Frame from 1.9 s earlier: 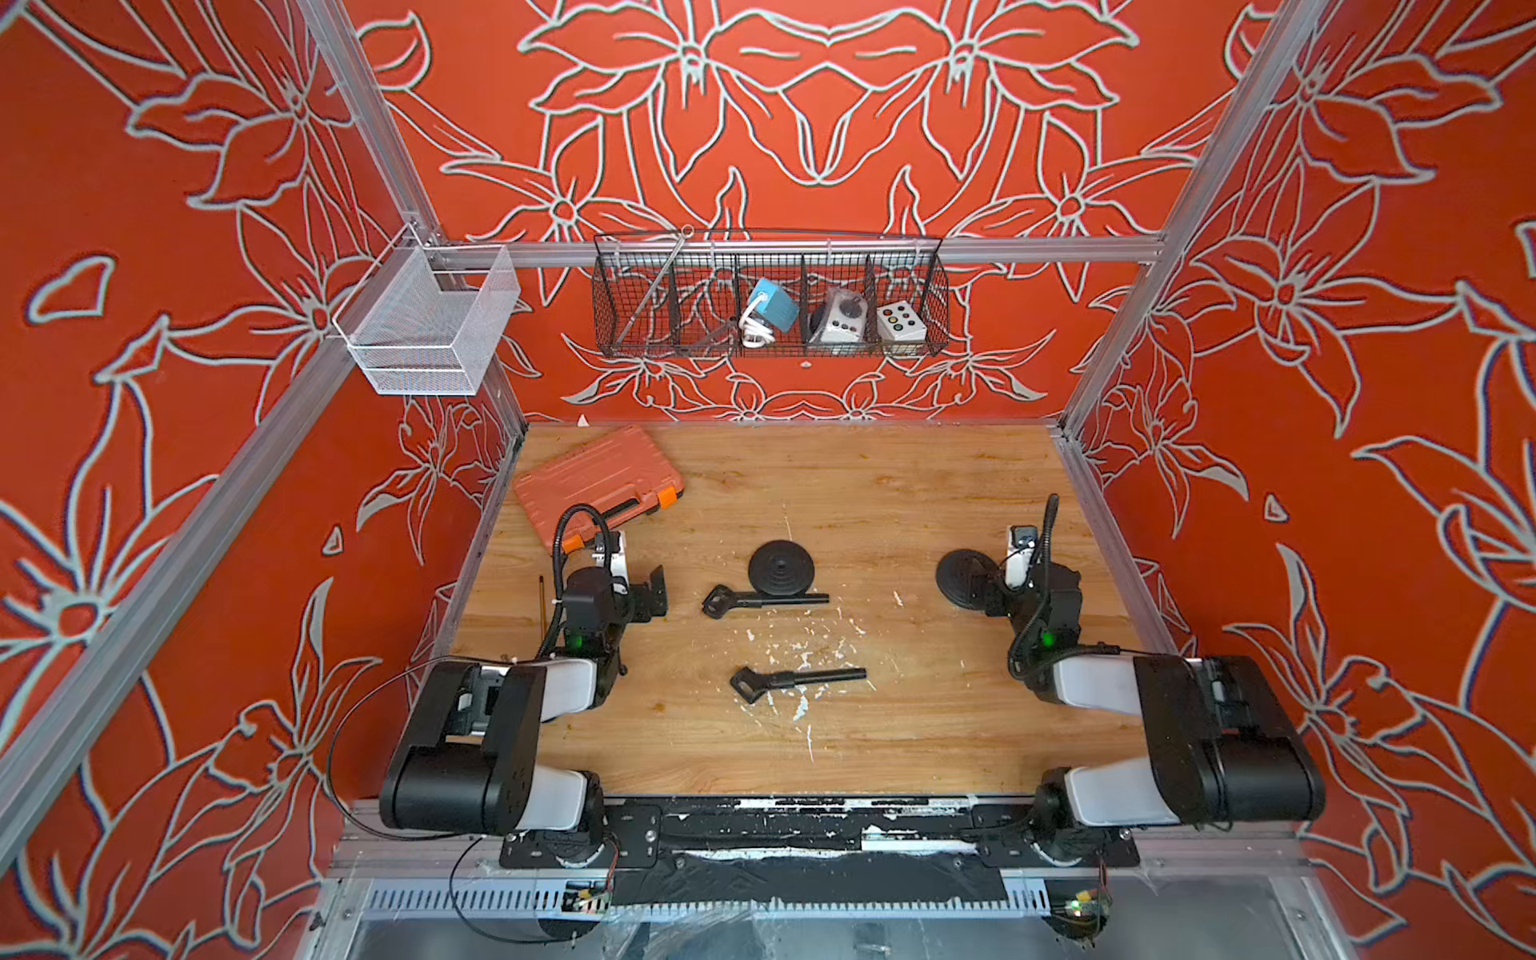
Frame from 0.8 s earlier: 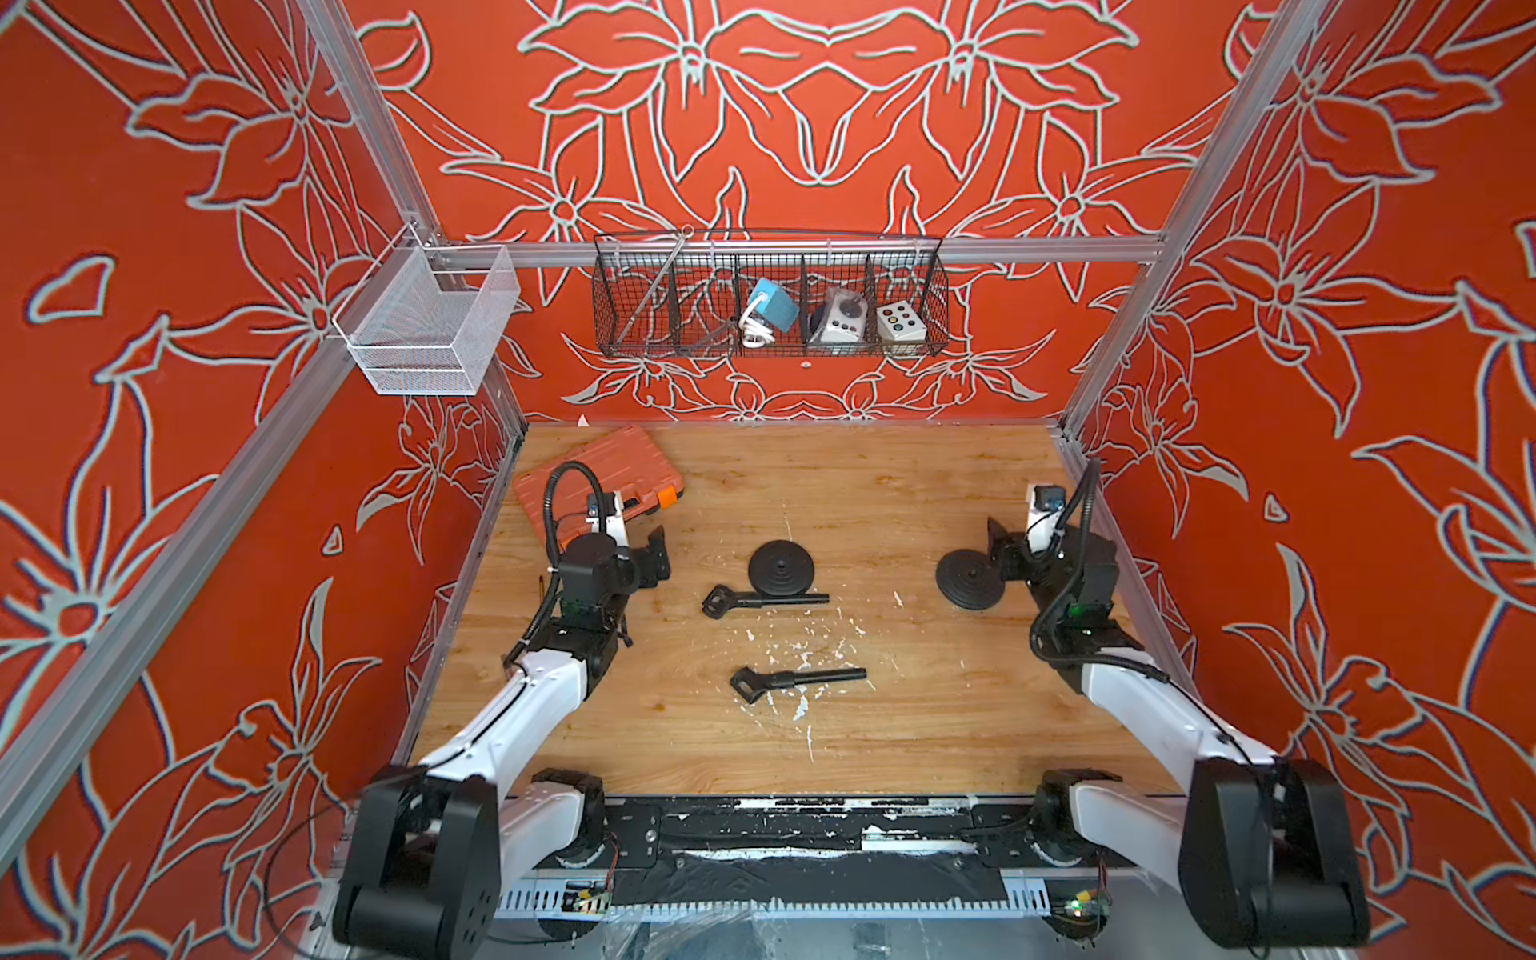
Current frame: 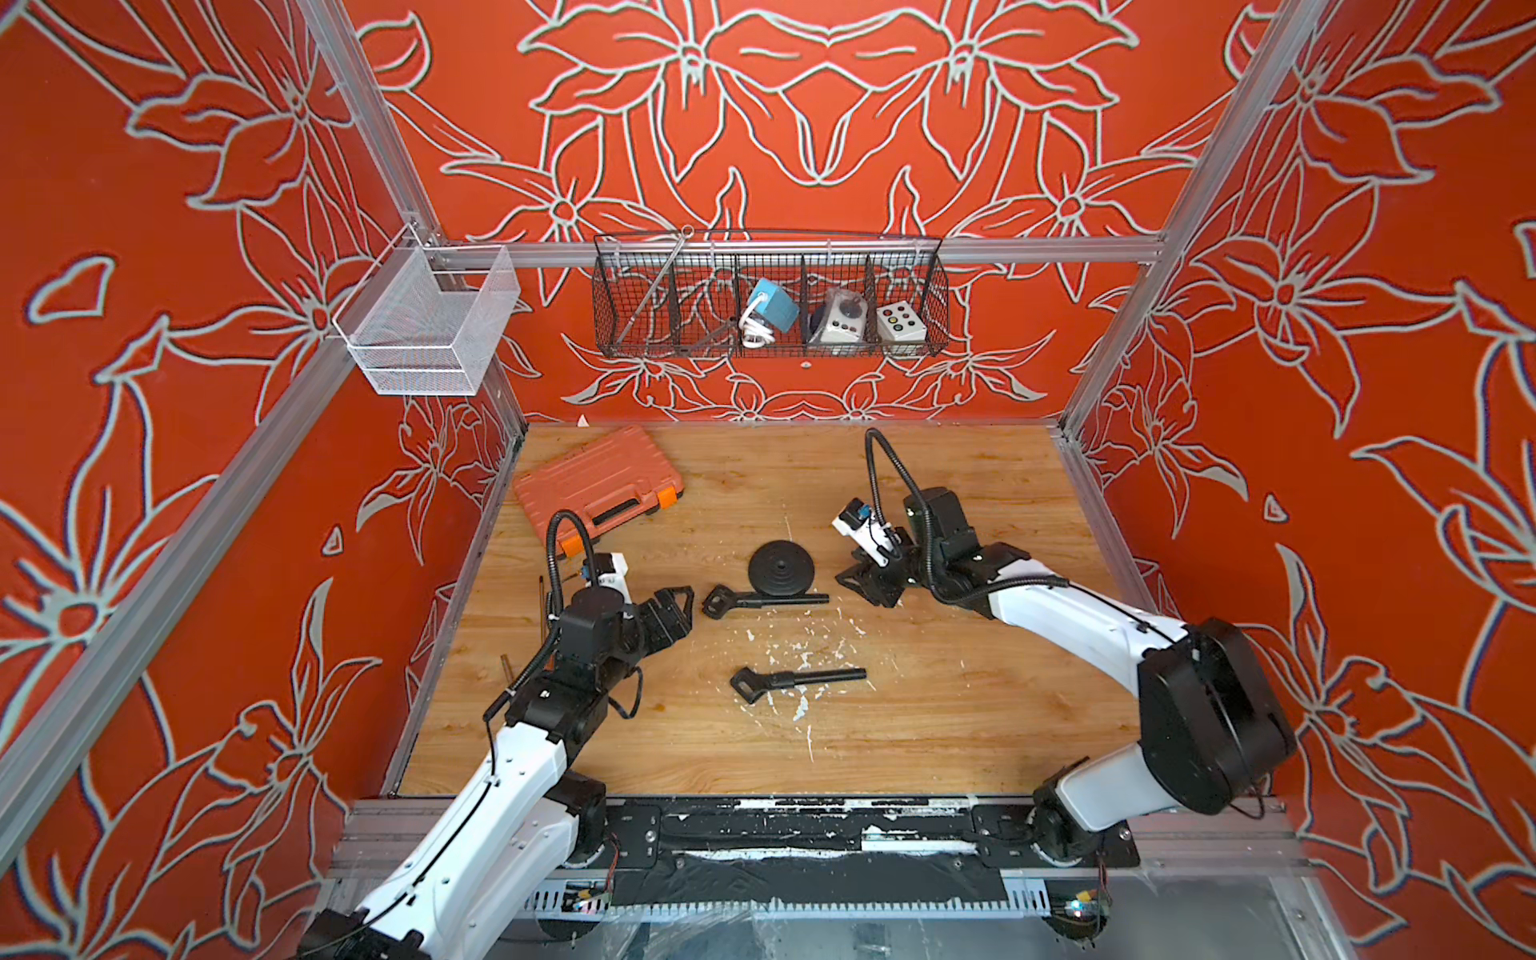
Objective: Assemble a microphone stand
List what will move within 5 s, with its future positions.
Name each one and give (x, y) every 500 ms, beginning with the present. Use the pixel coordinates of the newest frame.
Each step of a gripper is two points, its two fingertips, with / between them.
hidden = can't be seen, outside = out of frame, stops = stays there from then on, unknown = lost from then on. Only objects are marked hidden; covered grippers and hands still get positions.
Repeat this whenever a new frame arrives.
black stand pole with mic clip: (763, 600) (763, 600) (763, 599) (763, 598) (763, 598) (763, 600) (798, 545) (838, 481) (846, 465) stops
robot's left gripper: (652, 608)/(689, 590) (649, 623)/(686, 601) (647, 626)/(686, 604) (665, 628)/(699, 612) (673, 632)/(706, 615) (673, 632)/(707, 614) (710, 592)/(736, 586) (788, 567)/(808, 580) (830, 549)/(845, 560) (850, 541)/(862, 550) (861, 538)/(868, 543)
robot's right gripper: (837, 579)/(853, 556) (785, 598)/(790, 576) (782, 608)/(786, 588) (781, 607)/(784, 593) (781, 607)/(783, 595) (788, 616)/(790, 606) (806, 557)/(811, 550) (838, 517)/(843, 514) (842, 504)/(844, 501) stops

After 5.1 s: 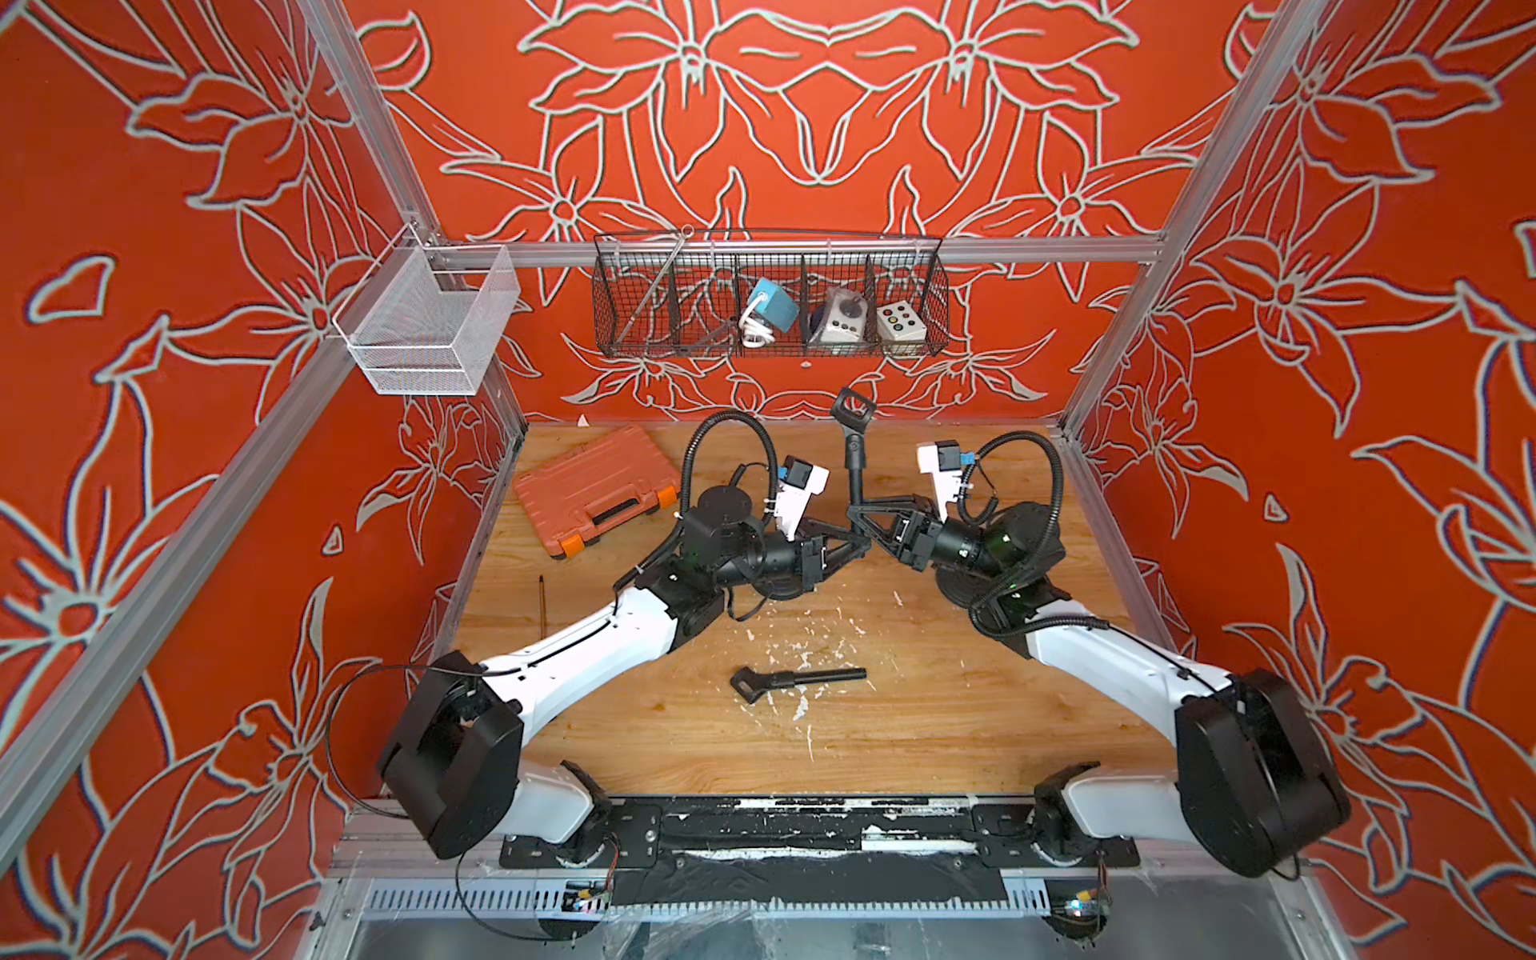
black stand pole with mic clip: (854, 463) (845, 480) (852, 490) (852, 497) (854, 497) (865, 499) (869, 513) (871, 521) (871, 530) stops
robot's left gripper: (863, 540)/(867, 542) (839, 548)/(844, 552) (842, 561)/(846, 566) (843, 569)/(847, 575) (832, 544)/(855, 567) (766, 507)/(803, 523) (746, 515)/(787, 520) (746, 530)/(776, 529) (745, 549)/(775, 551) (758, 559)/(783, 564) (784, 569)/(806, 579)
robot's right gripper: (848, 509)/(849, 505) (875, 502)/(892, 481) (864, 520)/(880, 500) (856, 497)/(861, 481) (855, 484)/(857, 479) (871, 489)/(878, 483) (874, 500)/(881, 494) (870, 510)/(877, 504) (871, 519)/(877, 514) stops

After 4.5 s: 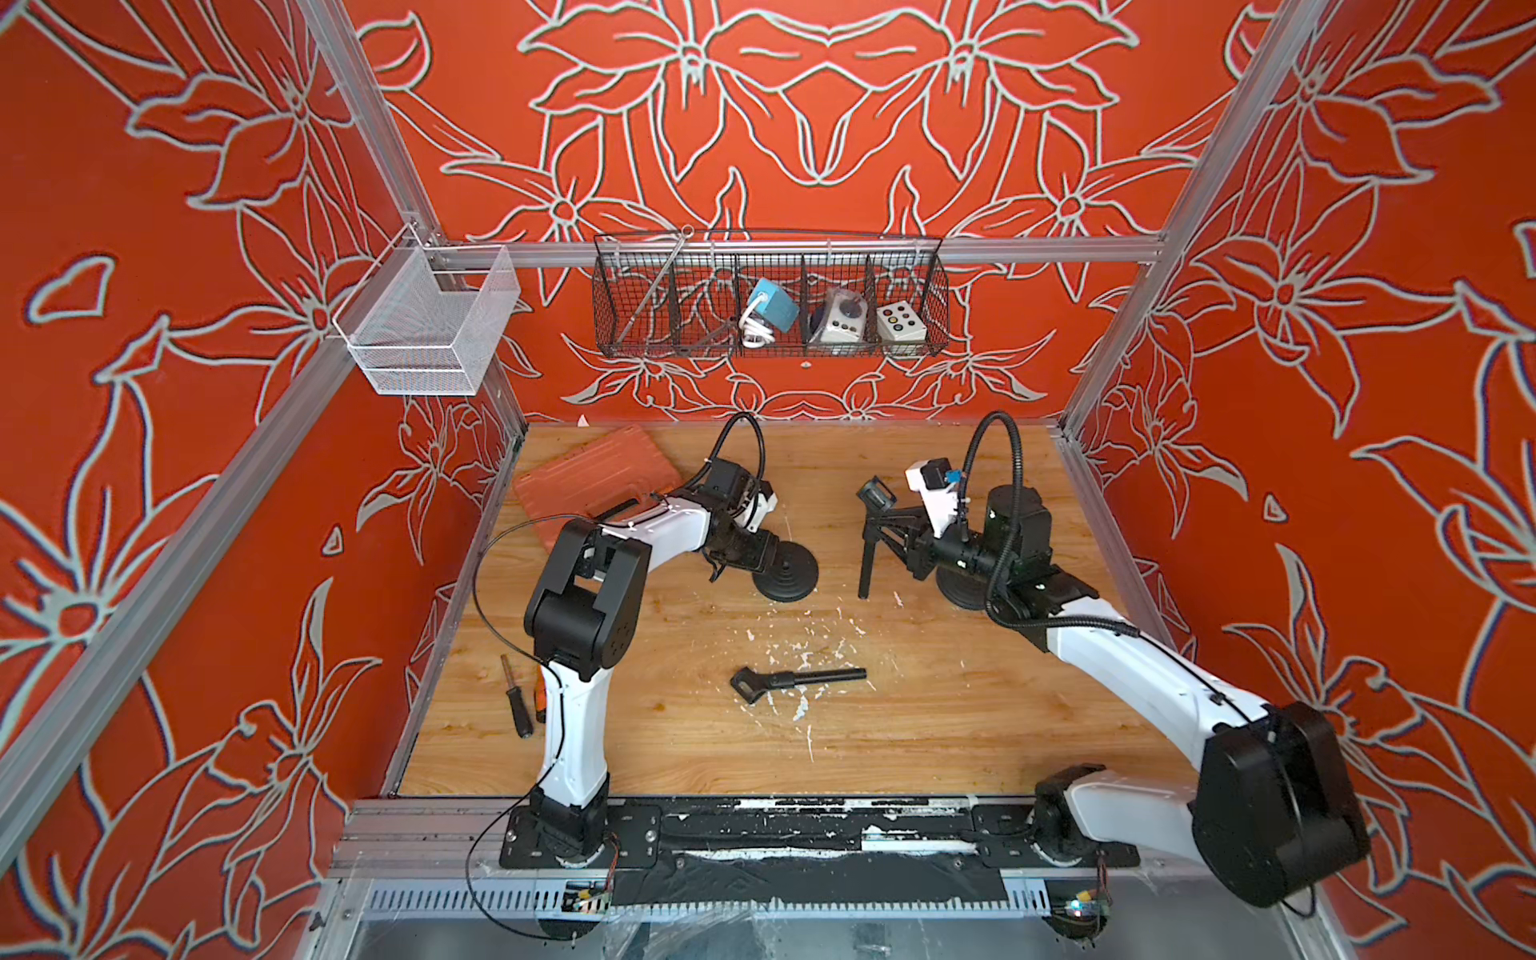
black stand pole with mic clip: (871, 533) (866, 537) (861, 541) (852, 547) (842, 550) (839, 551) (845, 559) (847, 559) (852, 562) (866, 564) (869, 562)
round black stand base: (785, 571) (802, 587) (819, 603) (826, 610) (826, 610) (827, 609) (833, 607) (835, 607) (835, 610) (852, 614) (854, 614)
robot's left gripper: (758, 559)/(783, 564) (784, 569)/(806, 579) (775, 587)/(803, 599) (766, 588)/(794, 598) (766, 584)/(794, 594) (767, 580)/(795, 590) (793, 579)/(819, 596) (807, 574)/(830, 591) (827, 570)/(845, 586) (838, 572)/(851, 584) (847, 577)/(861, 591)
robot's right gripper: (870, 522)/(877, 516) (871, 524)/(877, 517) (866, 529)/(872, 522) (854, 540)/(859, 532) (842, 550)/(847, 542) (835, 549)/(841, 541) (843, 561)/(850, 553) (845, 562)/(852, 554) (848, 564)/(856, 557) stops

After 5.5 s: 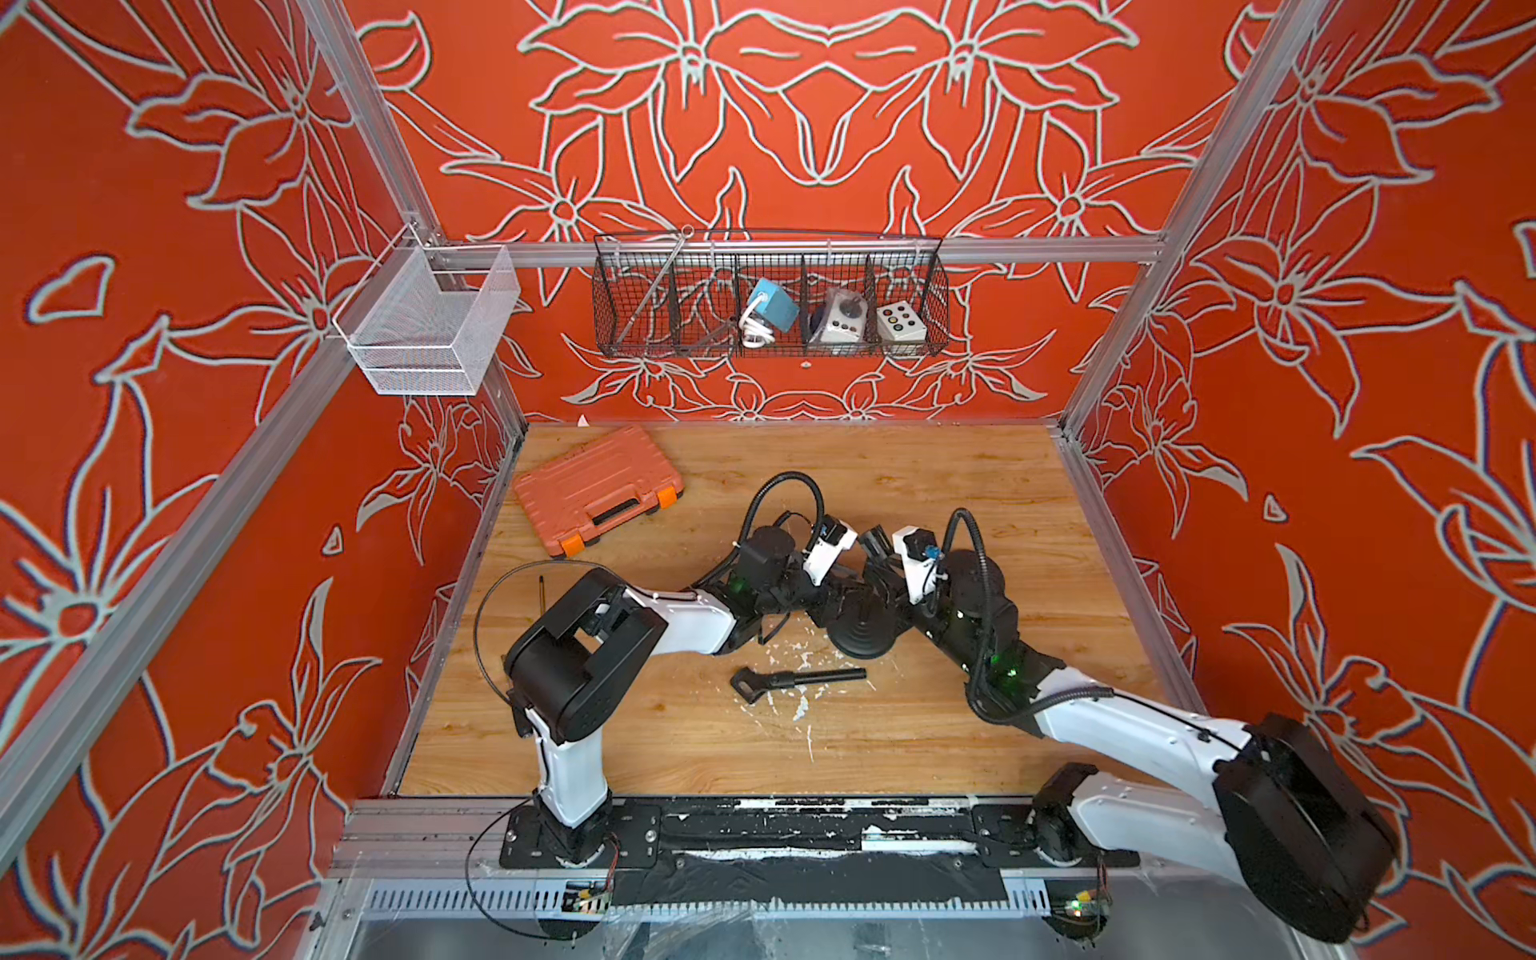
robot's left gripper: (859, 578)/(871, 591) (872, 578)/(882, 588) (870, 575)/(880, 585) (863, 573)/(874, 583) (847, 578)/(860, 590) (851, 574)/(865, 587) (850, 581)/(864, 595) (856, 583)/(870, 603) (876, 572)/(887, 589) (884, 582)/(893, 596) (892, 591)/(897, 598)

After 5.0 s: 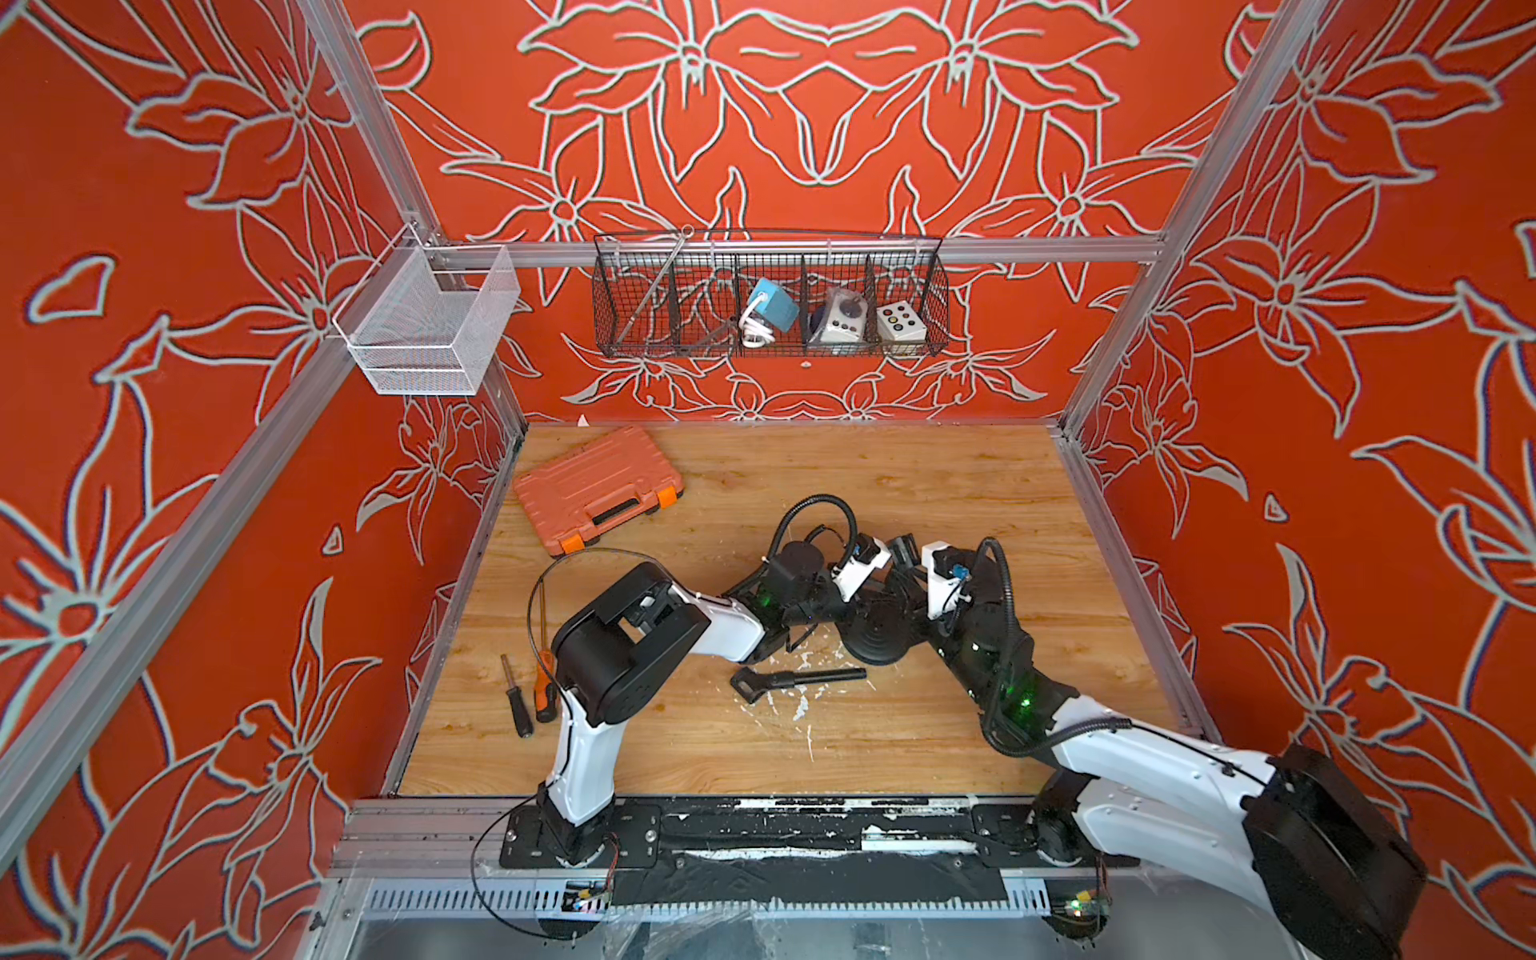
black stand pole with mic clip: (898, 576) (876, 557) (825, 550) (801, 552) stops
round black stand base: (874, 629) (866, 622) (820, 613) (799, 611) stops
robot's left gripper: (892, 591)/(897, 598) (876, 576)/(881, 581) (823, 565)/(829, 569) (805, 569)/(811, 574) (805, 576)/(810, 582) stops
robot's right gripper: (890, 577)/(900, 573) (883, 622)/(911, 604) (864, 590)/(887, 569) (837, 558)/(848, 534) (812, 559)/(822, 535) (797, 562)/(806, 543) (800, 564)/(807, 554) (801, 567)/(812, 558) (802, 564)/(813, 554) (812, 580)/(824, 551) (795, 564)/(796, 555)

